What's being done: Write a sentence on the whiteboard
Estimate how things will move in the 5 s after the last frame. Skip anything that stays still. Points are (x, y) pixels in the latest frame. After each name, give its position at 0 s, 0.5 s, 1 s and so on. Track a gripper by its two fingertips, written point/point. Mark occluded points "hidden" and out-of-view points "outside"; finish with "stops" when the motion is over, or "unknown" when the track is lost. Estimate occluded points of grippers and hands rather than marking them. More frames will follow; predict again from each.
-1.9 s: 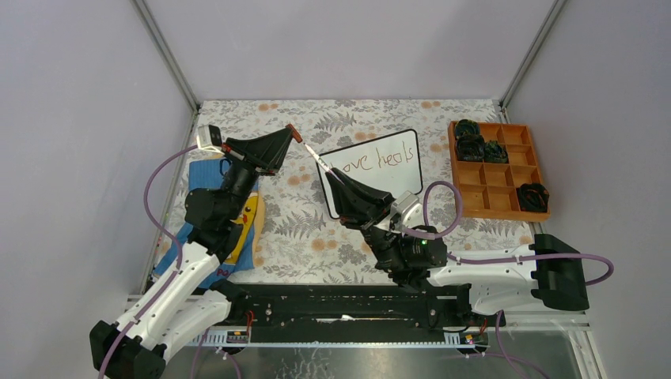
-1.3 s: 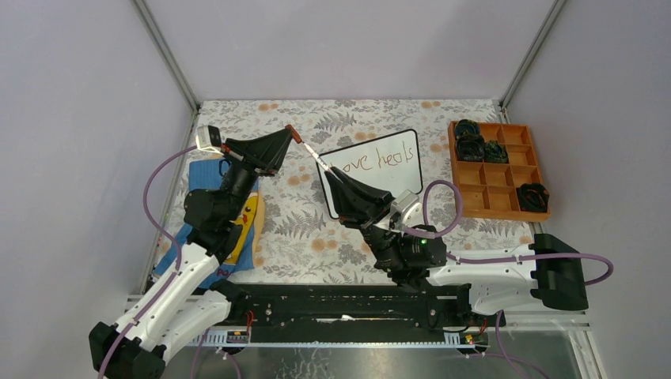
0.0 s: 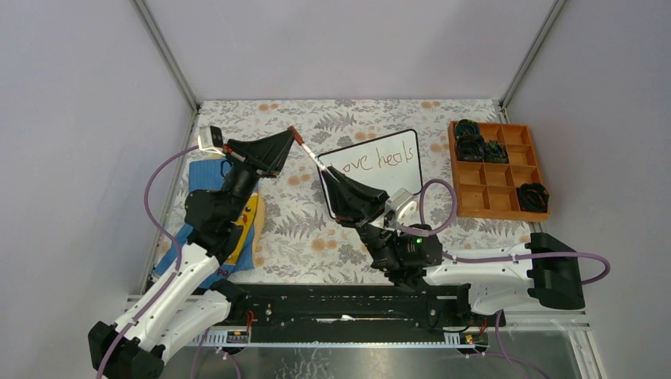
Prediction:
white marker with red cap: (313, 158) (315, 158) (315, 156) (315, 154) (316, 152) (313, 150) (309, 148) (307, 147) (308, 149) (312, 147) (317, 143)
robot's left gripper: (295, 131)/(295, 131) (299, 133)/(299, 133) (303, 130)/(303, 130) (304, 126)/(304, 126) (304, 126)/(304, 126) (302, 123)/(302, 123) (301, 123)/(301, 123) (298, 121)/(298, 121) (301, 128)/(301, 128) (302, 129)/(302, 129) (328, 151)/(322, 152)
robot's right gripper: (324, 169)/(328, 167) (320, 166)/(324, 163) (317, 162)/(321, 160) (317, 157)/(321, 155) (317, 158)/(321, 156) (313, 154)/(317, 152) (311, 153)/(315, 151) (307, 150)/(312, 148) (312, 154)/(316, 152) (313, 154)/(317, 152) (321, 149)/(325, 147)

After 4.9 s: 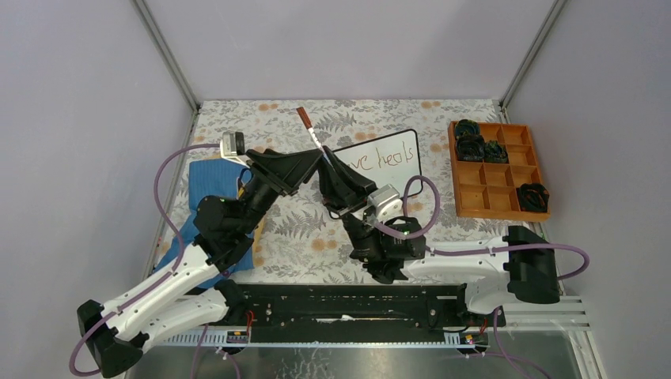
white marker with red cap: (317, 141) (323, 153) (328, 164) (324, 166) (325, 164) (330, 162) (325, 164) (312, 166) (312, 165) (315, 165) (307, 168)
robot's left gripper: (329, 151)/(323, 151) (310, 134)/(306, 139) (318, 133)/(317, 139) (313, 135)/(311, 140) (313, 135)/(313, 135) (321, 130)/(321, 130) (313, 131)/(313, 131) (317, 144)/(316, 145) (321, 154)/(320, 155) (320, 154)/(320, 154) (308, 145)/(308, 145)
robot's right gripper: (318, 148)/(322, 146) (333, 159)/(337, 156) (333, 170)/(336, 167) (330, 174)/(333, 170) (330, 172)/(333, 169) (334, 166)/(337, 163) (327, 167)/(331, 164) (317, 172)/(320, 169) (316, 170)/(319, 167) (317, 169)/(320, 166) (330, 186)/(361, 160)

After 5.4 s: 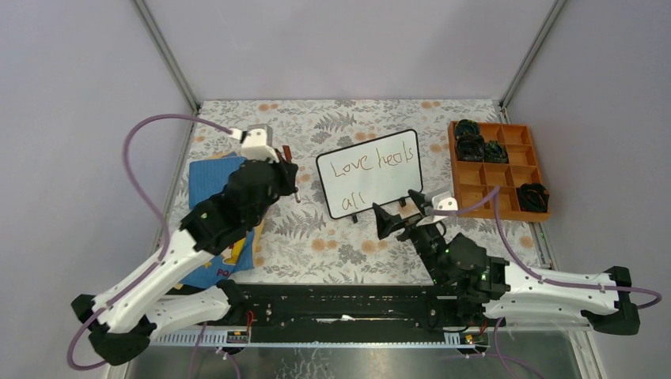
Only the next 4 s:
white marker with red cap: (291, 174) (284, 195) (286, 198) (288, 200) (290, 202) stops
robot's left gripper: (297, 166)/(297, 166) (286, 187)/(286, 187) (289, 191)/(289, 191) (292, 191)/(292, 191) (292, 197)/(292, 197) (292, 199)/(298, 198) (280, 195)/(302, 189) (269, 184)/(293, 176) (277, 159)/(302, 153)
robot's right gripper: (374, 202)/(408, 189) (371, 214)/(404, 203) (367, 211)/(399, 201) (383, 200)/(415, 199) (384, 200)/(417, 201) (386, 198)/(418, 199) (388, 199)/(420, 199) (379, 193)/(412, 193) (375, 165)/(408, 169)

